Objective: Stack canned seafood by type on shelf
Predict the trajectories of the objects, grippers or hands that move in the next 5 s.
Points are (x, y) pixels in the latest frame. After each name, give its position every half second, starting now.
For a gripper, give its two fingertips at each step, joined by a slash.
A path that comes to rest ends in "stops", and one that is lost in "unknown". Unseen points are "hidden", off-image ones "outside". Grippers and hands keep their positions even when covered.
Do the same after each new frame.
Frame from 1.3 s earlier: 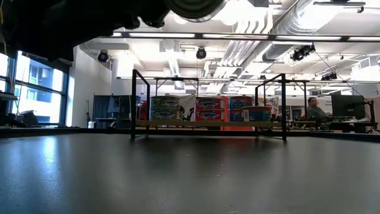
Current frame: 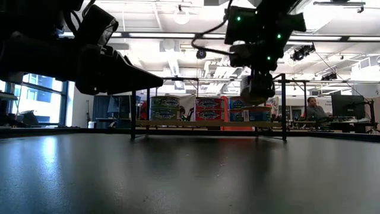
blue seafood can: (256, 90) (259, 96) (258, 99) (255, 99) (253, 99) stops
left gripper: (163, 80)/(163, 84) (163, 80)/(163, 84) (163, 81)/(163, 85) (163, 81)/(162, 86) (162, 82)/(161, 86) (159, 75)/(158, 81) (153, 58)/(151, 66) (146, 40)/(143, 51) (121, 26)/(121, 39) (97, 14)/(100, 29) (93, 41)/(98, 51)
right gripper: (254, 97)/(264, 95) (261, 104)/(268, 100) (260, 108)/(268, 103) (253, 103)/(261, 100) (246, 98)/(254, 96) (253, 89)/(260, 87) (282, 74)/(288, 72) (311, 58)/(316, 56) (323, 39)/(328, 37) (323, 36)/(327, 33) (322, 36)/(327, 33)

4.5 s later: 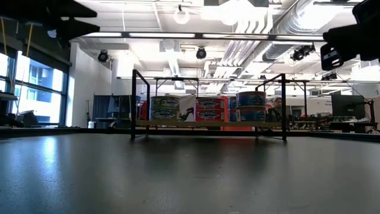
left gripper: (97, 14)/(100, 29) (93, 41)/(98, 51) (93, 45)/(99, 51) stops

